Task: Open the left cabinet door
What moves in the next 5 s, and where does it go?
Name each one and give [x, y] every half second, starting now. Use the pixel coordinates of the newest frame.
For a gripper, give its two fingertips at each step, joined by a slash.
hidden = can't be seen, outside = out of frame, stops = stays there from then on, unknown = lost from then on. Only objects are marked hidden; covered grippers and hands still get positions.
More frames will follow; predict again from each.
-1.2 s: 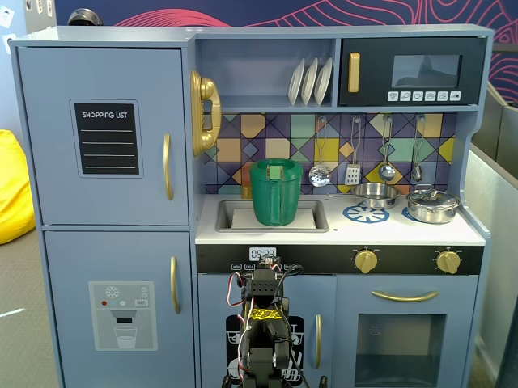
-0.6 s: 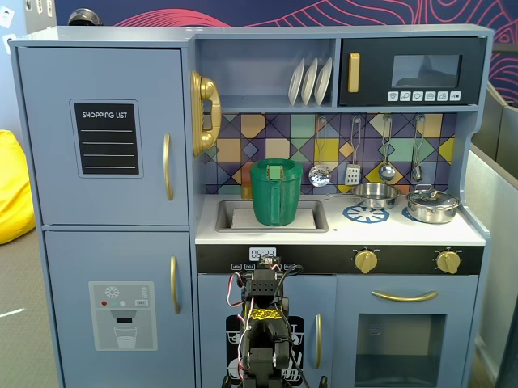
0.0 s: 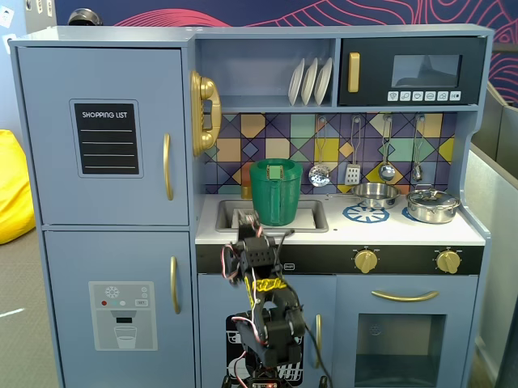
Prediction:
blue cabinet door with shopping list: [108, 137] [108, 137] [108, 137] [108, 137] [103, 141] [98, 147] [99, 146] [97, 146] [83, 151] [75, 154] [75, 154]
gripper: [251, 288]/[249, 288] [208, 208]/[206, 208] [178, 171]/[170, 174] [173, 167]/[163, 171] [158, 169]/[148, 173] [142, 181]/[133, 186] [200, 170]/[191, 173] [198, 184]/[189, 186] [145, 192]/[138, 197] [135, 195]/[129, 200] [253, 256]/[247, 256]

